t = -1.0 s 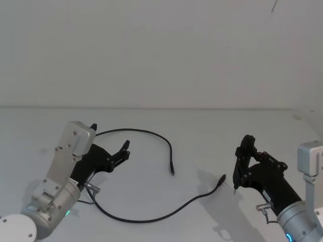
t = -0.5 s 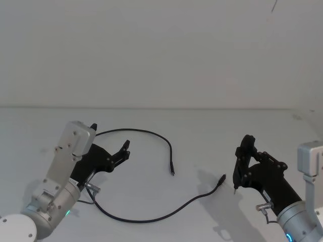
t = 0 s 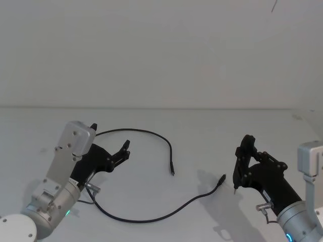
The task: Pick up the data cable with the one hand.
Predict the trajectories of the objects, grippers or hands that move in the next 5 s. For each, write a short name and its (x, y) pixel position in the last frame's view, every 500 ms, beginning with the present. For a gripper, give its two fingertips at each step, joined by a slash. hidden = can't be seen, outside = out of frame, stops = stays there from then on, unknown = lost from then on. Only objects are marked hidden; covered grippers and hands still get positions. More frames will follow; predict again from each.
black test pen: (243, 161) (243, 159) (243, 159) (243, 159) (243, 160) (243, 161) (243, 161) (243, 161) (243, 161) (243, 161) (243, 153)
left gripper: (95, 125)/(128, 141) (98, 122)/(131, 139) (114, 125)/(144, 145) (140, 137)/(166, 160) (167, 155)/(190, 179) (180, 170)/(203, 193) (184, 176)/(206, 199) (187, 182)/(208, 202) (191, 187)/(204, 200) (195, 191)/(199, 196) (194, 187)/(197, 190)
right gripper: (239, 150)/(251, 148) (239, 147)/(251, 146) (239, 147)/(251, 146) (239, 147)/(251, 146) (239, 148)/(251, 147) (239, 150)/(251, 148) (239, 150)/(251, 148) (239, 150)/(251, 148) (239, 150)/(251, 148) (239, 150)/(251, 148) (240, 141)/(252, 140)

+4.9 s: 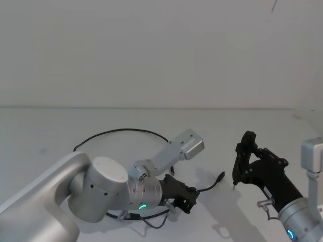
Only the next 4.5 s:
black data cable: (141, 174) (137, 169) (130, 166) (127, 165) (126, 164) stops
black test pen: (243, 157) (244, 136) (245, 116) (241, 110) (234, 111) (231, 113) stops
left gripper: (195, 190)/(198, 193) (190, 175)/(193, 179) (175, 170)/(178, 174) (170, 168)/(173, 172) (168, 168)/(170, 172) (167, 167)/(170, 172) stops
right gripper: (240, 145)/(252, 144) (242, 124)/(254, 124) (244, 104)/(256, 105) (240, 97)/(251, 98) (234, 97)/(244, 99) (230, 100)/(241, 101) stops

